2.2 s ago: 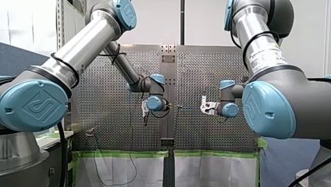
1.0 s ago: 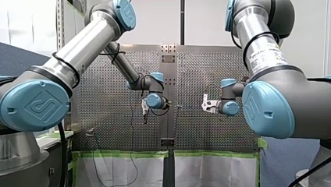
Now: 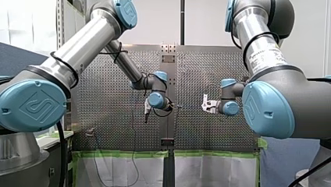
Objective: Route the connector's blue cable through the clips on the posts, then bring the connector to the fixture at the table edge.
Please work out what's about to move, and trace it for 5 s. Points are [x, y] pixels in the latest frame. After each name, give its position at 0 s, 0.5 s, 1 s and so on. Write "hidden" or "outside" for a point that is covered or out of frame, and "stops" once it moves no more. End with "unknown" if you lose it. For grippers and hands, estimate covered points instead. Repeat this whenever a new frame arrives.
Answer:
robot's left gripper: [170, 107] [177, 106] [180, 106] [179, 106] [180, 107] [183, 104] [178, 95] [173, 88] [166, 83] [156, 76] [149, 78]
robot's right gripper: [212, 106] [212, 106] [212, 107] [212, 106] [212, 107] [212, 107] [212, 107] [211, 107] [211, 107] [216, 107] [222, 95]

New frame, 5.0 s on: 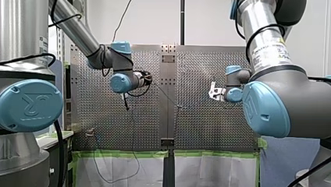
thin blue cable: [133, 121] [132, 118] [133, 116] [134, 114] [135, 112] stops
robot's left gripper: [149, 78] [144, 91] [143, 94] [142, 97] stops
robot's right gripper: [222, 95] [225, 85] [230, 73] [238, 71] [245, 75] [248, 75] [250, 77] [249, 76] [248, 78] stops

